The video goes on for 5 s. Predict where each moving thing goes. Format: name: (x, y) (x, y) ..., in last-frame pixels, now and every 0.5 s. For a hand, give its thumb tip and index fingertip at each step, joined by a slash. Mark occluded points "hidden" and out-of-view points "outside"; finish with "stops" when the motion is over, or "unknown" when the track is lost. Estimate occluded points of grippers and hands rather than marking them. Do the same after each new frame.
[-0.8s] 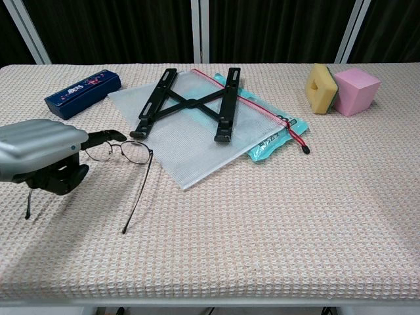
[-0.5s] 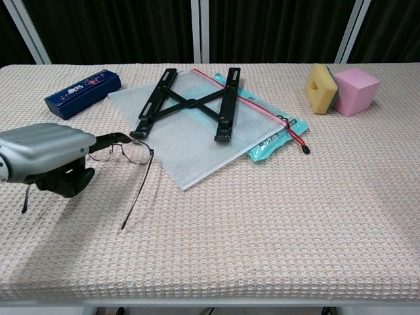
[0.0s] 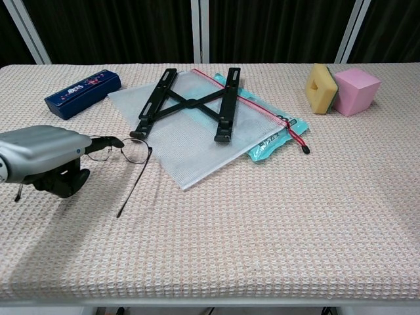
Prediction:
wire-frame eyeglasses: (100, 163) (108, 143) (109, 137) (111, 134) (124, 135) (126, 139) (127, 141) (127, 141) (124, 142) (121, 144) (119, 146)
robot hand: (86, 172)/(123, 146) (88, 161)/(121, 135) (46, 167)/(85, 138) (8, 137)/(27, 106) (64, 137)/(93, 101) (75, 140)/(103, 105) (67, 89)/(94, 43) (152, 161)/(194, 119) (120, 152)/(154, 114) (88, 148)/(114, 116) (74, 161)/(100, 131)

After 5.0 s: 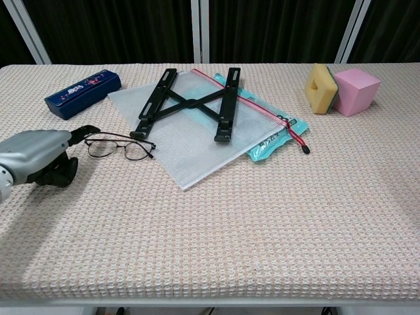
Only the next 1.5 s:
robot hand: (74, 161)/(100, 131) (68, 136)/(94, 98) (73, 161)/(105, 130) (77, 170)/(108, 138)

